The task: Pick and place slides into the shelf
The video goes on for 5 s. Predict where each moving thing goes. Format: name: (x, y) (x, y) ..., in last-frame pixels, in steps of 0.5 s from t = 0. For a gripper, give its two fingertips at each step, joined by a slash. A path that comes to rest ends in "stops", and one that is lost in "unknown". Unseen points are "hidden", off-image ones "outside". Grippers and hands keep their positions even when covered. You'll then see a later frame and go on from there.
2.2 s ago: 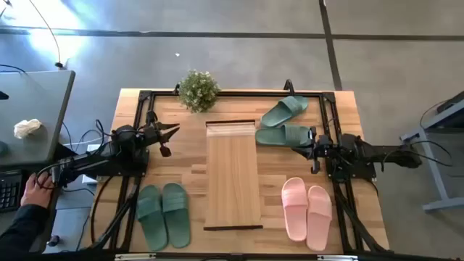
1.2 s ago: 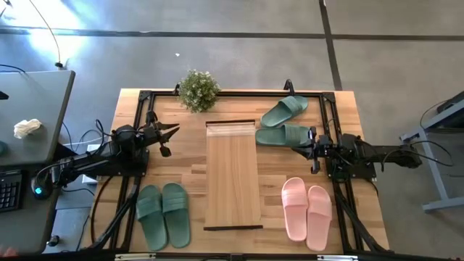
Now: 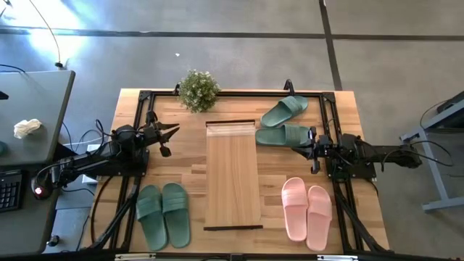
robot's left gripper: (180, 125)/(181, 128) (180, 125)/(181, 128) (180, 127)/(181, 128) (160, 133)/(159, 136) (146, 131)/(145, 133) (156, 129)/(155, 132) (159, 129)/(158, 131) (143, 127)/(142, 130) (156, 128)/(155, 131) (159, 129)/(158, 131) (162, 130)/(161, 132)
robot's right gripper: (291, 148)/(291, 148) (291, 148)/(291, 148) (291, 147)/(291, 147) (295, 140)/(295, 140) (342, 120)/(342, 120) (340, 134)/(340, 134) (324, 151)/(324, 151) (301, 169)/(301, 169) (315, 184)/(315, 184) (309, 195)/(309, 195) (304, 212)/(305, 205)

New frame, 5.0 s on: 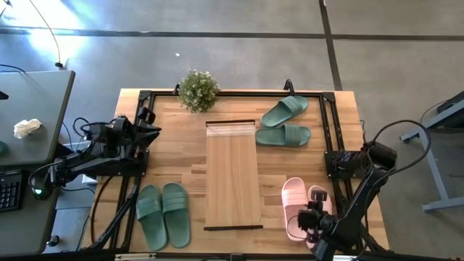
pink slide sandal: (294, 208) (294, 208) (295, 208) (297, 209) (286, 218) (257, 175) (234, 125) (229, 114) (241, 121) (241, 135) (237, 145)
robot's left gripper: (162, 130)/(161, 132) (165, 131)/(164, 133) (165, 131)/(165, 133) (165, 131)/(164, 133) (160, 129)/(159, 131) (158, 128)/(158, 131) (156, 131)/(156, 134) (165, 128)/(165, 130) (177, 125)/(176, 128) (193, 138)/(190, 144) (210, 147)/(203, 154)
robot's right gripper: (304, 212)/(305, 205) (296, 207)/(296, 199) (298, 197)/(298, 194) (300, 196)/(300, 196) (290, 201)/(290, 201) (264, 152)/(264, 152) (241, 105)/(241, 105) (234, 101)/(234, 101) (242, 118)/(242, 118) (252, 133)/(252, 133) (246, 146)/(246, 146)

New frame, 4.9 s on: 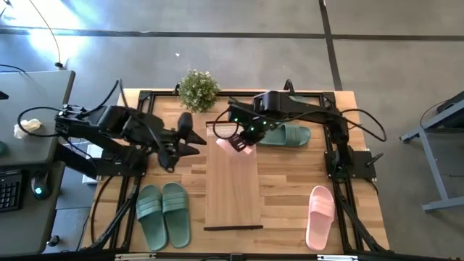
pink slide sandal: (236, 144) (237, 148) (238, 148) (238, 148) (237, 148) (236, 147) (232, 140) (216, 139) (183, 152) (174, 157) (179, 160)
robot's left gripper: (207, 145)/(201, 152) (221, 151)/(214, 158) (226, 148)/(218, 156) (230, 145)/(222, 152) (227, 152)/(224, 156) (223, 150)/(222, 152) (221, 148)/(219, 149) (196, 150)/(195, 151) (164, 156)/(163, 158) (159, 161)/(158, 162) (162, 158)/(161, 159)
robot's right gripper: (247, 145)/(247, 145) (246, 146)/(246, 146) (246, 146)/(246, 146) (246, 146)/(246, 146) (246, 146)/(246, 146) (242, 152)/(246, 149) (243, 146)/(249, 139) (257, 124)/(263, 115) (259, 115)/(264, 104) (262, 118)/(265, 106) (268, 133)/(271, 125)

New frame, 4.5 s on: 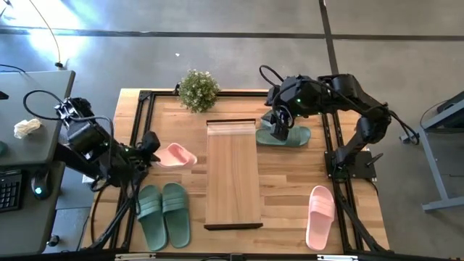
pink slide sandal: (174, 157) (179, 160) (183, 164) stops
robot's left gripper: (159, 161)/(158, 162) (162, 158)/(161, 159) (173, 170)/(171, 171) (179, 174)/(176, 177) (180, 167)/(173, 173) (175, 167)/(169, 177) (175, 166)/(169, 175) (185, 154)/(177, 166) (178, 158)/(165, 166) (173, 152)/(165, 166) (177, 166)/(178, 175)
robot's right gripper: (262, 118)/(265, 106) (268, 133)/(271, 125) (272, 147)/(276, 143) (275, 148)/(279, 144) (275, 151)/(278, 147) (276, 151)/(279, 147) (279, 152)/(282, 147) (279, 149)/(283, 144) (280, 149)/(284, 144) (281, 150)/(284, 144) (286, 150)/(289, 144)

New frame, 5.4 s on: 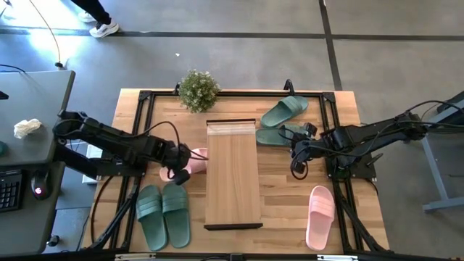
pink slide sandal: (186, 163) (195, 154) hidden (211, 156) (210, 155) (210, 154) (210, 155) (212, 156) (216, 160) (218, 160) (220, 161)
robot's left gripper: (186, 167)/(186, 167) (199, 151)/(199, 151) (211, 153)/(211, 153) (196, 144)/(196, 144) (184, 139)/(184, 139) (177, 131)/(177, 131) (185, 137)/(185, 137) (193, 143)/(193, 143) (194, 152)/(194, 152) (195, 154)/(195, 154) (197, 155)/(197, 155)
robot's right gripper: (287, 151)/(289, 145) (287, 150)/(289, 144) (288, 150)/(290, 144) (287, 150)/(290, 144) (289, 167)/(290, 166) (276, 176)/(276, 176) (268, 177)/(268, 177) (255, 178)/(255, 178) (251, 175)/(251, 175) (255, 180)/(255, 180) (248, 178)/(248, 178)

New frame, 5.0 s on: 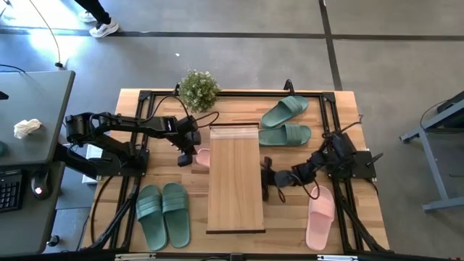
pink slide sandal: (220, 161) (220, 161) (220, 160) (220, 160) (220, 160) (221, 160) (224, 161) (226, 160) stops
robot's left gripper: (197, 155)/(197, 155) (197, 157)/(197, 157) (201, 155)/(201, 155) (192, 147)/(192, 147) (184, 153)/(184, 153) (193, 160)/(193, 160) (201, 161)/(201, 161) (203, 155)/(203, 155) (197, 153)/(197, 153) (204, 171)/(204, 171) (208, 173)/(208, 174)
robot's right gripper: (248, 178)/(248, 178) (249, 169)/(249, 169) (252, 171)/(252, 171) (246, 174)/(246, 174) (246, 170)/(246, 170) (246, 170)/(246, 170) (249, 164)/(249, 164) (251, 161)/(251, 161) (250, 163)/(250, 163) stops

